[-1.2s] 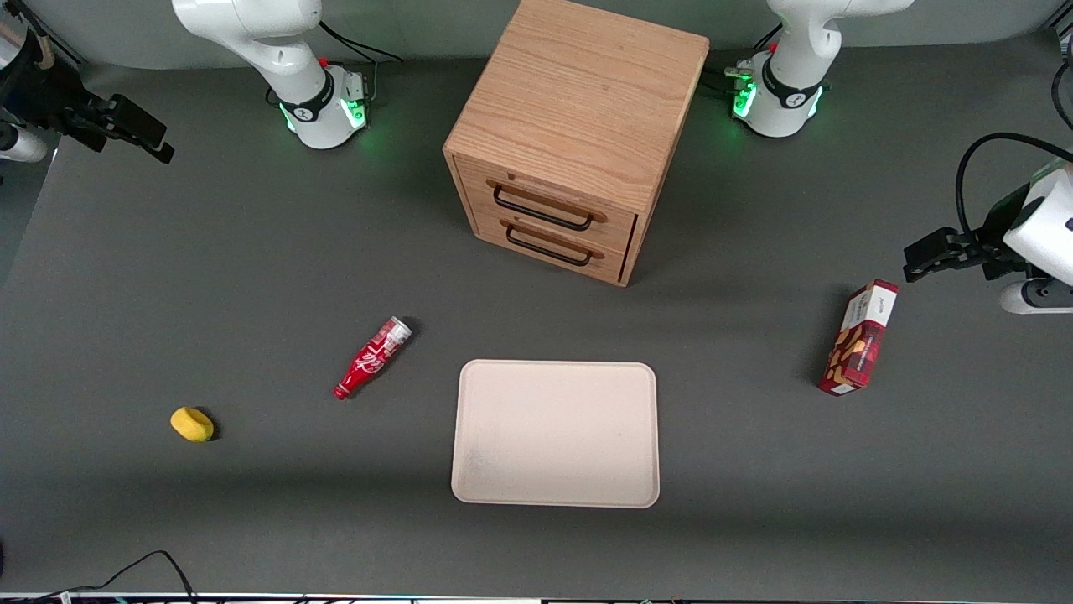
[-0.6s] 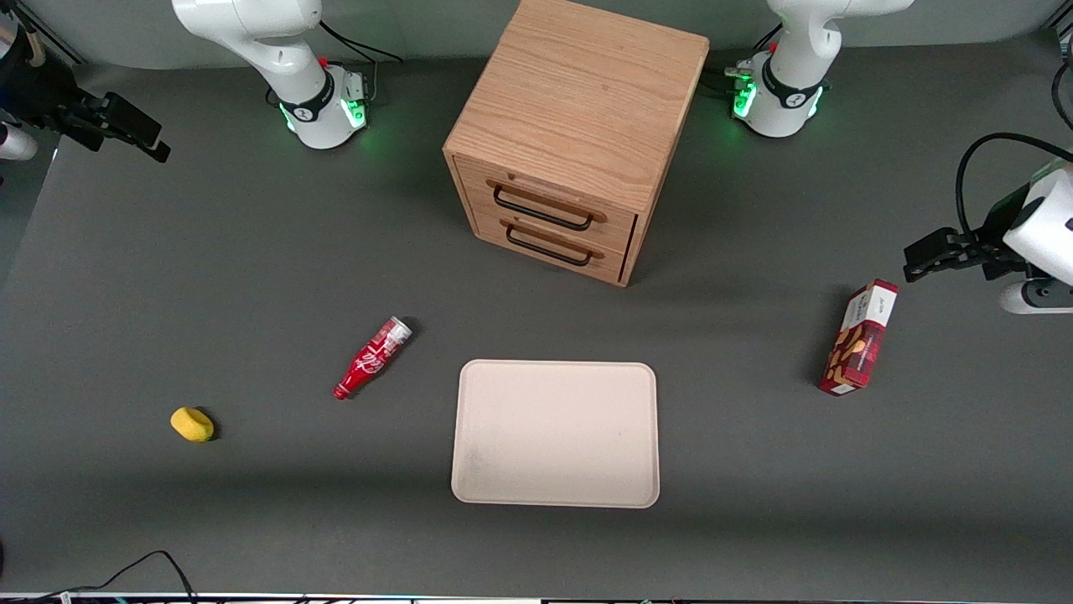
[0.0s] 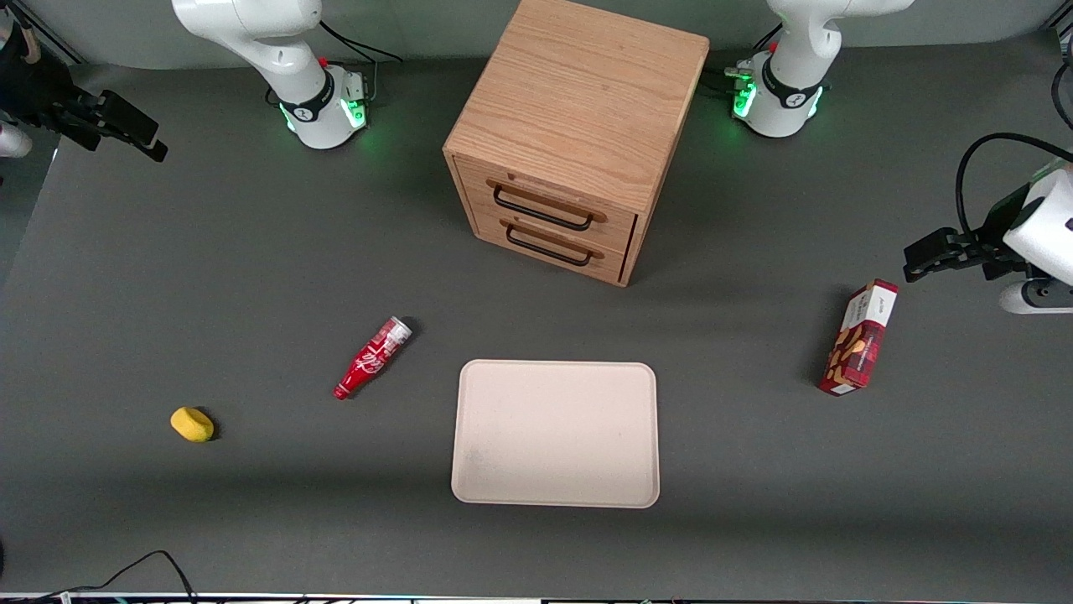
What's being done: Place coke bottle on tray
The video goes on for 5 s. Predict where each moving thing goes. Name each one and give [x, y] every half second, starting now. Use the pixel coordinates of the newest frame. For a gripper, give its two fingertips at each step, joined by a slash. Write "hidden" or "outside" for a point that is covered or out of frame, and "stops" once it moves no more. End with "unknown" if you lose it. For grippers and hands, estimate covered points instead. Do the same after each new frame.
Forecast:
red coke bottle: [374, 356] [374, 356] [374, 356] [374, 356] [374, 356] [374, 356] [374, 356] [374, 356] [337, 339] [308, 322] [365, 322]
gripper: [102, 148]/[164, 158] [155, 191]/[210, 213] [272, 287]/[317, 318] [325, 333]/[363, 361] [349, 346]/[382, 373] [358, 346]/[390, 373] [360, 343]/[391, 369] [369, 349]/[387, 364] [350, 347]/[371, 361] [291, 314]/[322, 327] [361, 313]/[394, 317]

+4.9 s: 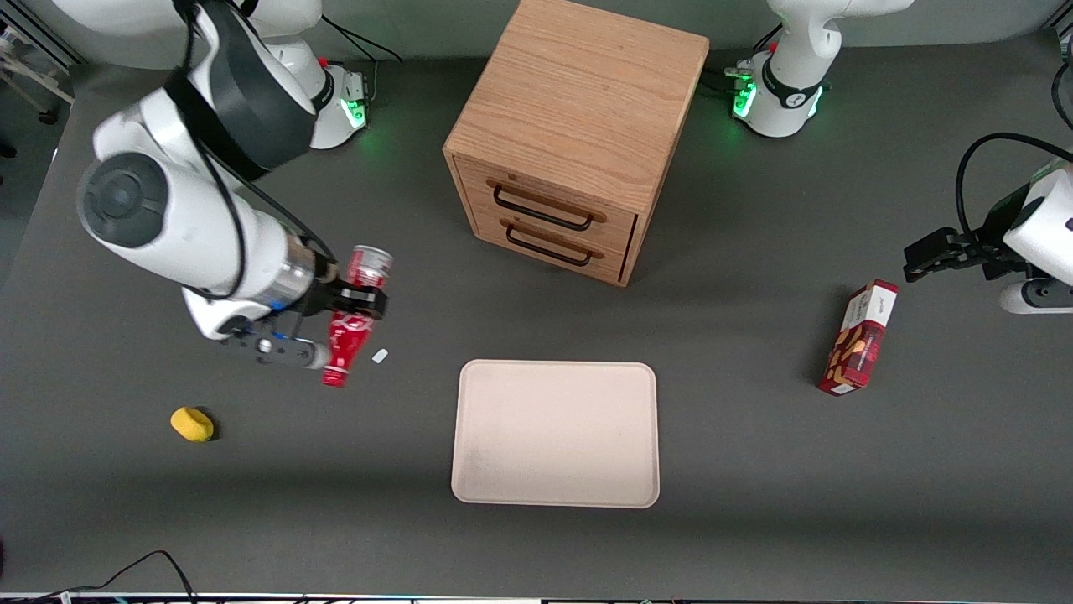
red coke bottle: [354, 312] [427, 374] [457, 397] [473, 410] [477, 414] [480, 414] [483, 414] [490, 413] [490, 413] [494, 412] [505, 411]
gripper: [342, 308]/[375, 313] [418, 369]/[448, 372] [457, 394]/[484, 394] [462, 407]/[488, 406] [466, 415]/[491, 414] [471, 413]/[496, 411] [463, 414]/[499, 411] [458, 414]/[502, 410] [457, 414]/[501, 411] [439, 422]/[487, 418] [322, 357]/[384, 359]

